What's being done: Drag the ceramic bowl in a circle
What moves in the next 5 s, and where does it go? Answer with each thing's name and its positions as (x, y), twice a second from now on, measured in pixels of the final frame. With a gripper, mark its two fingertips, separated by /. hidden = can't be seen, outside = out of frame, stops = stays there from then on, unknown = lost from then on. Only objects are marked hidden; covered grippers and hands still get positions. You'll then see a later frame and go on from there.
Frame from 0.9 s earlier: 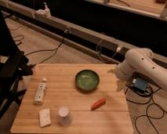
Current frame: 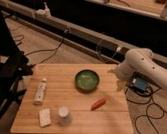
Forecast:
green ceramic bowl: (87, 81) (87, 81) (87, 81) (87, 81) (87, 81) (87, 81) (87, 81) (85, 78) (88, 80) (95, 81) (92, 77)
robot's right gripper: (117, 91)/(109, 74) (117, 91)/(109, 74) (117, 91)/(109, 74) (113, 91)/(105, 74) (104, 91)/(97, 75) (95, 91)/(88, 76) (90, 92)/(84, 81) (89, 87)/(87, 84) (94, 88)/(93, 87) (102, 89)/(102, 88) (99, 84)/(99, 83)

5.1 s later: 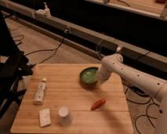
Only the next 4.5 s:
green ceramic bowl: (91, 76) (82, 83) (87, 87) (92, 82) (80, 79) (76, 88) (91, 82) (84, 76) (73, 84) (86, 88)
robot's right gripper: (97, 83)/(97, 82) (88, 88)/(87, 87) (97, 97)/(96, 96) (102, 88)/(102, 87) (88, 85)/(87, 84) (86, 95)/(85, 94) (99, 90)/(98, 89) (90, 81)/(90, 80) (83, 91)/(82, 90) (95, 97)/(94, 96)

